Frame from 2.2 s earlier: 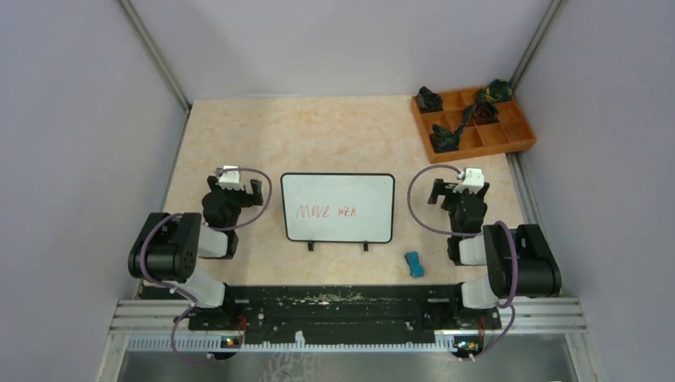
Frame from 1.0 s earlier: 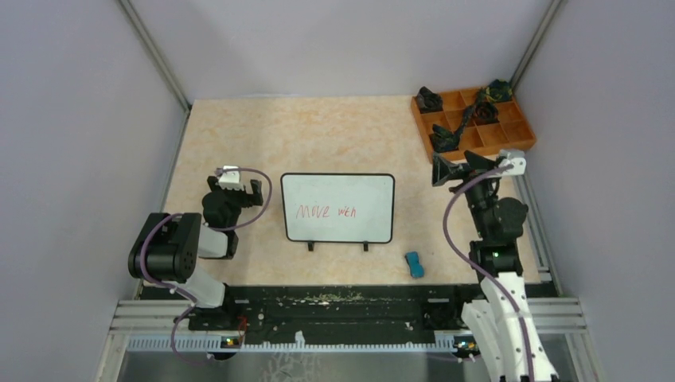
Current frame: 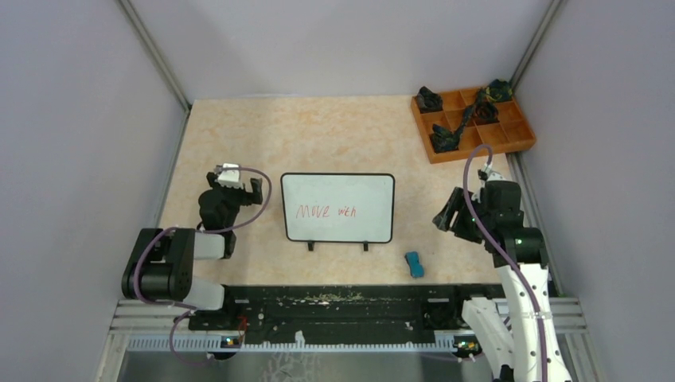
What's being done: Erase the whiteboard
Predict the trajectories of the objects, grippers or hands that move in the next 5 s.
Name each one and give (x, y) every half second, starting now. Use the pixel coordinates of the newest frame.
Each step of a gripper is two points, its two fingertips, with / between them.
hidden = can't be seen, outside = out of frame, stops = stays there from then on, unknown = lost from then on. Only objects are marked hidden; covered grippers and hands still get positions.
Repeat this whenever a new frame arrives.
robot's left gripper: (233, 174)/(261, 178) (234, 172)/(261, 177) (235, 164)/(263, 172) (243, 166)/(269, 176) (252, 163)/(274, 178) (257, 169)/(277, 185) stops
robot's right gripper: (434, 219)/(453, 226) (429, 244)/(447, 248) (416, 253)/(436, 255) (407, 253)/(426, 257) (402, 256)/(421, 260) (401, 252)/(420, 256) (403, 256)/(423, 260) (405, 266)/(422, 270) (409, 263)/(424, 268) (414, 263)/(421, 265) (405, 254)/(411, 255)

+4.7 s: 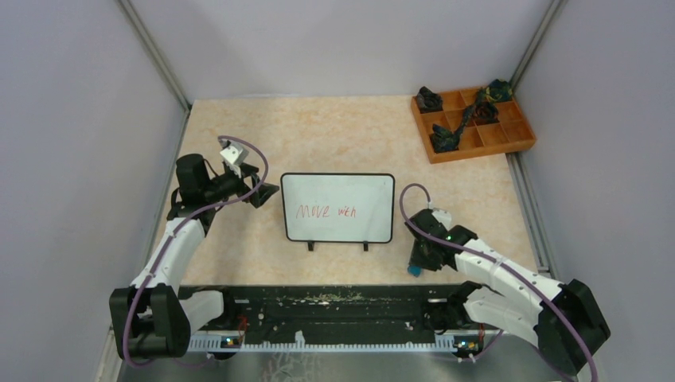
blue eraser: (416, 264) hidden hidden (397, 226) (392, 223) (390, 222) (387, 222) (386, 223) (383, 222) (369, 213) (347, 204)
robot's left gripper: (259, 169)/(278, 185) (256, 163)/(275, 178) (255, 156)/(274, 172) (271, 165)/(281, 182) (279, 168)/(283, 181) (282, 173)/(284, 182) (286, 173)/(286, 180) (287, 179)/(287, 179) stops
robot's right gripper: (413, 263)/(419, 264) (400, 253)/(406, 253) (404, 242)/(410, 242) (393, 236)/(399, 235) (388, 230)/(394, 229) (386, 228)/(392, 227) (383, 230)/(389, 229) (382, 232)/(388, 231) (385, 232)/(390, 231) (363, 216)/(369, 215) (353, 208)/(358, 207)

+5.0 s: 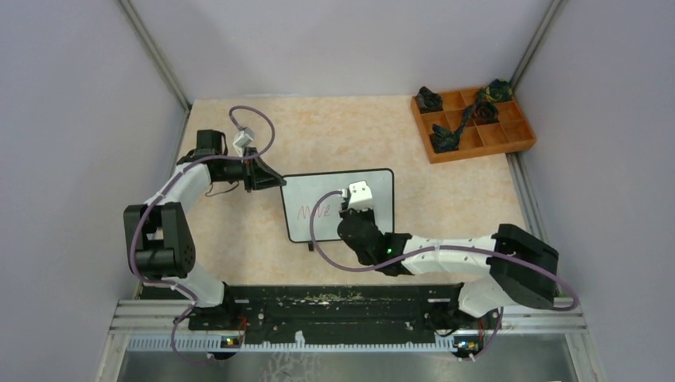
blue eraser: (346, 204) (333, 201) (365, 201) (342, 204) (331, 203) (356, 195) (333, 196) (302, 200) (333, 200) (329, 203) hidden
robot's right gripper: (350, 208)/(355, 206) (335, 206)/(340, 205) (365, 208)/(370, 207) (347, 212)/(352, 211) (327, 212)/(332, 210) (367, 199)/(373, 198) (337, 206)/(342, 204) (299, 210)/(304, 208) (339, 213)/(344, 212) (335, 216)/(339, 214) (302, 221)/(307, 219)

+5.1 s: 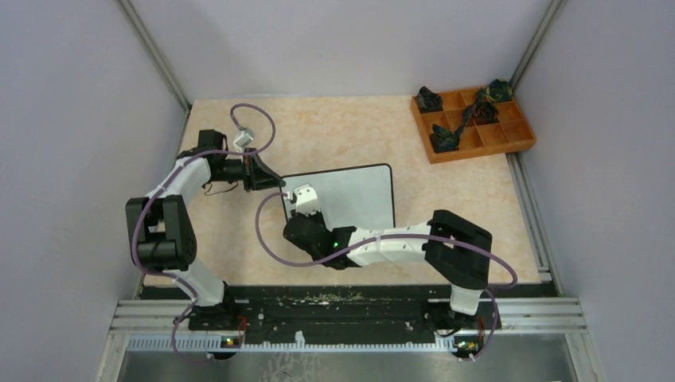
robot's right gripper: (302, 221)/(307, 219) (329, 212)/(334, 211) (321, 208)/(326, 206) (290, 217)/(295, 215) (310, 218)/(314, 217) (325, 210)/(330, 208) (296, 223)/(301, 221) (299, 225)/(304, 224) (348, 217)/(353, 216) (416, 221)/(421, 222) (412, 253)/(417, 254)

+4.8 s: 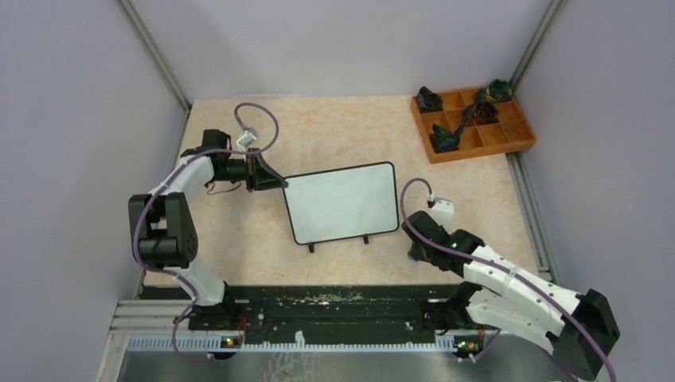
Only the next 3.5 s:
robot's left gripper: (288, 183)/(288, 183) (288, 183)/(288, 184) (289, 185)/(289, 189) (288, 185)/(289, 190) (287, 178)/(287, 187) (275, 164)/(284, 179) (240, 150)/(263, 158) (236, 172)/(261, 178)
robot's right gripper: (414, 247)/(419, 248) (407, 250)/(412, 251) (402, 249)/(415, 253) (406, 245)/(419, 248) (406, 244)/(419, 247) (409, 241)/(422, 244) (413, 227)/(430, 232) (428, 197)/(454, 207)

